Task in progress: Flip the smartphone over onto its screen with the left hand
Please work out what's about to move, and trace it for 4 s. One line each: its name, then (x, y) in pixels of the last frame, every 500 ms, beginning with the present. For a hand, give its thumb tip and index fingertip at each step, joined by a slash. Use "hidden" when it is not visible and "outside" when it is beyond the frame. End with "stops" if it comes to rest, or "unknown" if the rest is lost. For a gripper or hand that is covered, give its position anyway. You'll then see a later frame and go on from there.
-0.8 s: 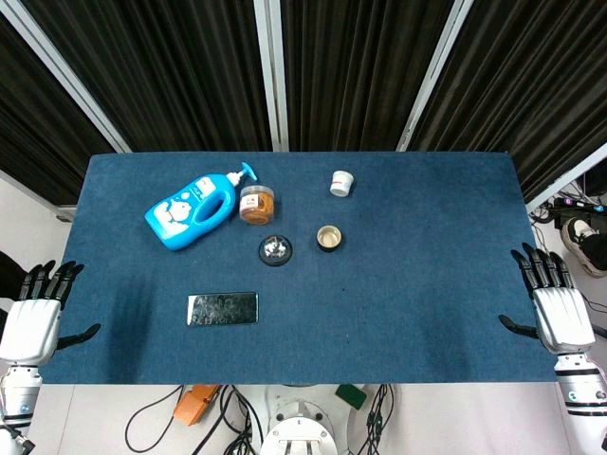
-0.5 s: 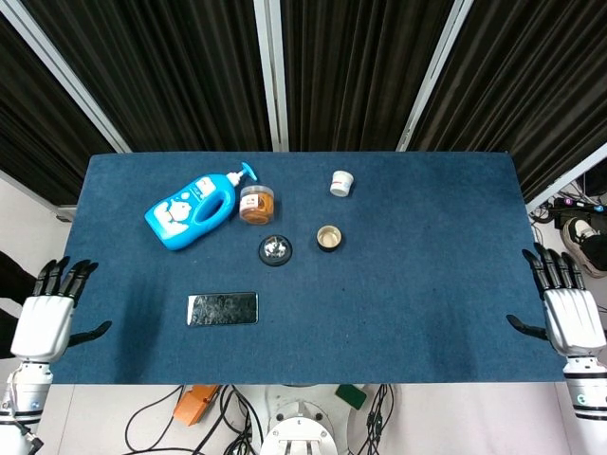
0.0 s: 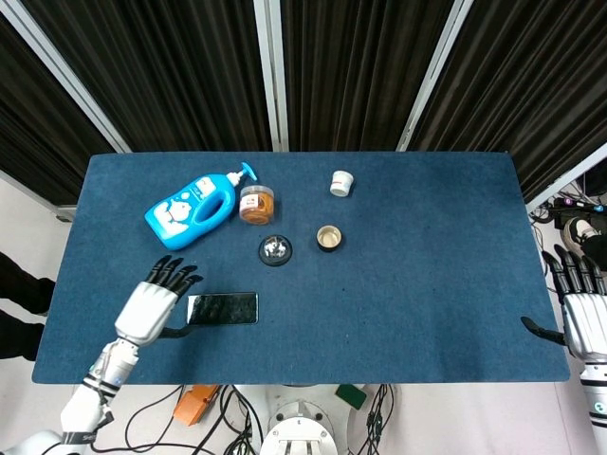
left robot hand: (190, 329)/(203, 278) (206, 328)/(215, 277) (217, 328)/(223, 277) (222, 326)/(222, 275) (221, 318)/(223, 278) (221, 316)/(227, 284) (214, 304)/(225, 272) (170, 297)/(170, 256) (111, 300)/(91, 246)
right robot hand: (522, 318)/(543, 251) (521, 318)/(540, 252) (519, 318)/(539, 253) (520, 320)/(539, 255) (520, 321)/(540, 257) (522, 325)/(544, 260) (526, 328)/(549, 262) stops

